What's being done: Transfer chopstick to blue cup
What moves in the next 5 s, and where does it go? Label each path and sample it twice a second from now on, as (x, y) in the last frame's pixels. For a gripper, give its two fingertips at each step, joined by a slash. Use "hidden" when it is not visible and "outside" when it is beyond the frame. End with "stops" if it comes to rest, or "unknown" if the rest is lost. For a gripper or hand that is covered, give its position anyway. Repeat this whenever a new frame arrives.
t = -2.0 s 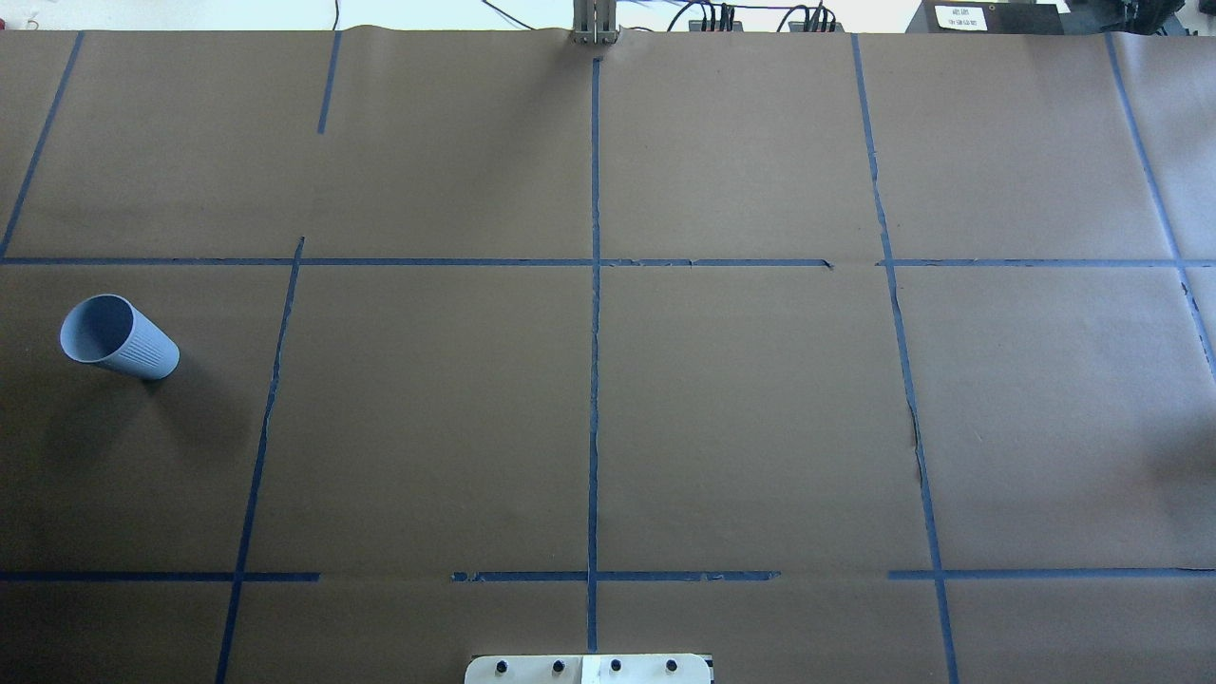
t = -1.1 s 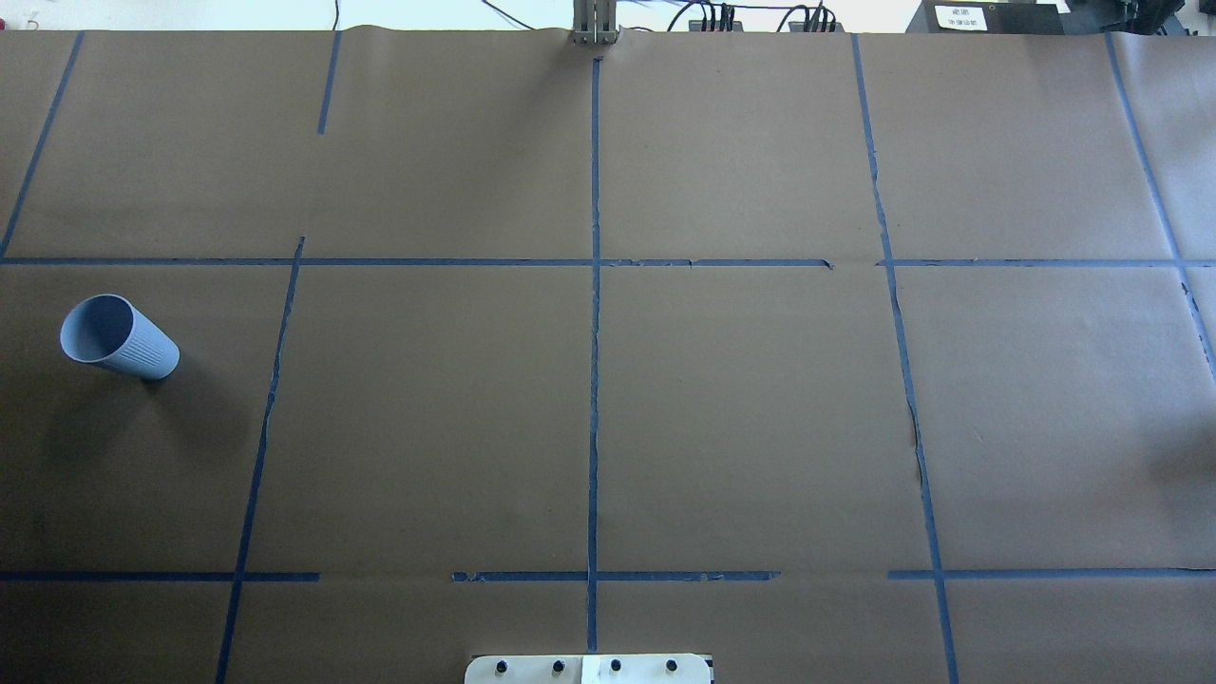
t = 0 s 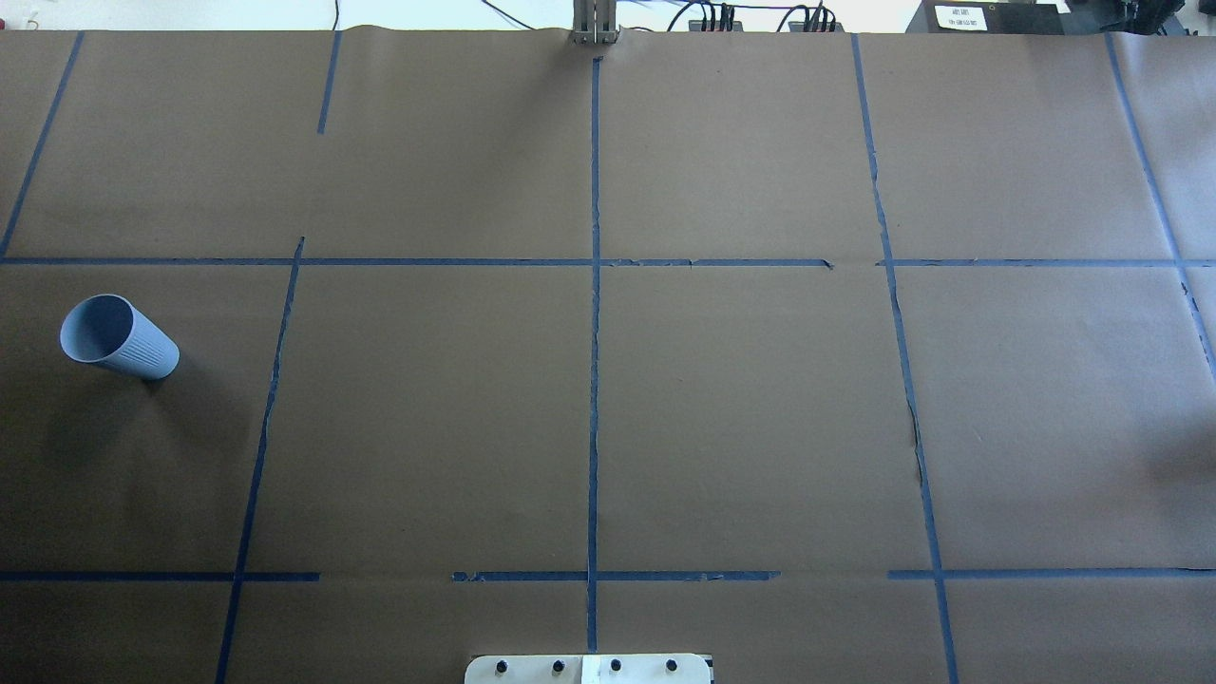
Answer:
blue ribbed cup: (120, 336) (120, 336) (120, 336) (120, 336) (124, 333) (158, 311) (287, 265) (444, 294) (588, 330) stops
robot's left gripper: outside outside/(57, 302) (20, 331)/(92, 326) (45, 339)/(106, 336) (79, 334)/(94, 333) (93, 314)/(96, 313) (217, 256)/(221, 255) (451, 313)/(455, 312) (549, 337)/(552, 336) (572, 346)/(575, 345) (550, 344)/(553, 343)

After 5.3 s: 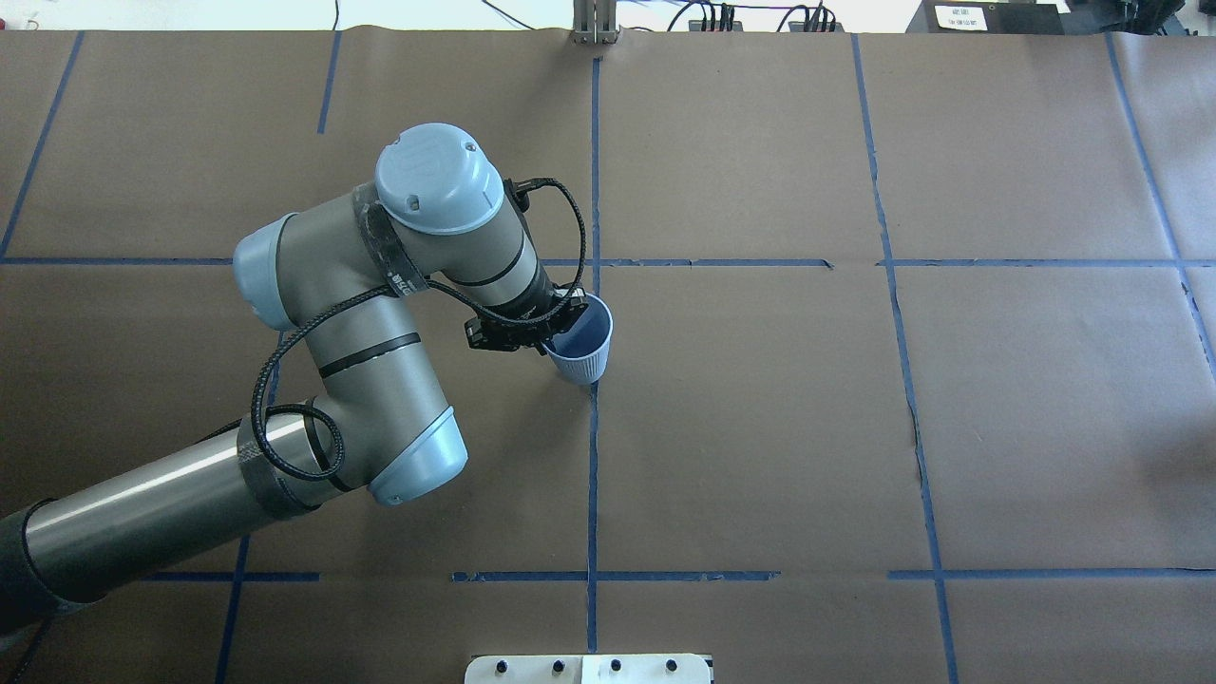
robot's left gripper: (539, 348)/(545, 346) (509, 350)/(571, 327) (453, 307)/(534, 278) (373, 239)/(462, 207) (345, 217)/(436, 184) (345, 217)/(437, 183) (347, 220)/(439, 186) (343, 223)/(435, 189) (347, 227)/(438, 193) (347, 229)/(439, 195) (303, 227)/(396, 196)

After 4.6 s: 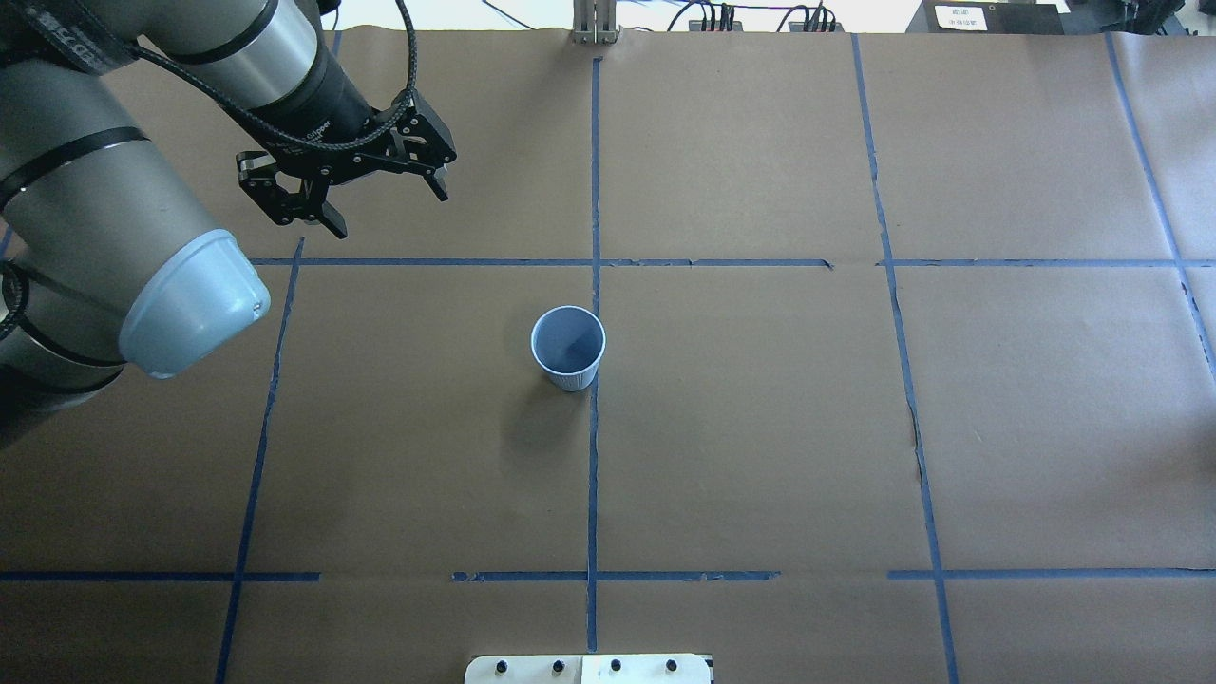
pink chopstick: hidden hidden hidden (988, 160) (745, 207) (577, 225) (538, 242) (553, 264) (568, 286) (578, 300) (578, 300)
robot's left gripper: (346, 228)/(437, 194) (276, 225)/(370, 197) (114, 198)/(210, 192) outside/(53, 183) outside outside outside outside outside outside outside
robot's right gripper: outside outside outside (1080, 59)/(1091, 60) (759, 128)/(770, 128) (561, 155)/(571, 155) (534, 200)/(543, 200) (561, 239)/(570, 238) (552, 257)/(602, 254) (689, 209)/(782, 205) (940, 218)/(1025, 202)

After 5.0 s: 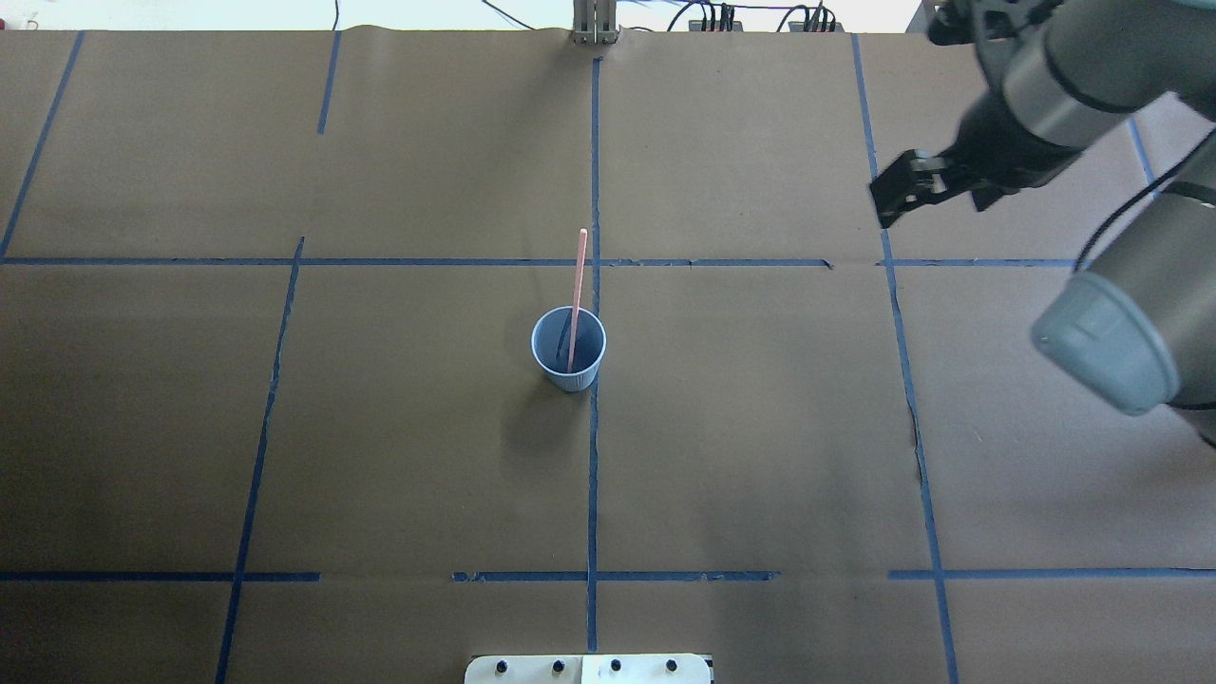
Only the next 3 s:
robot's right gripper: (956, 218)/(1039, 202) (1192, 235)/outside outside outside outside outside outside

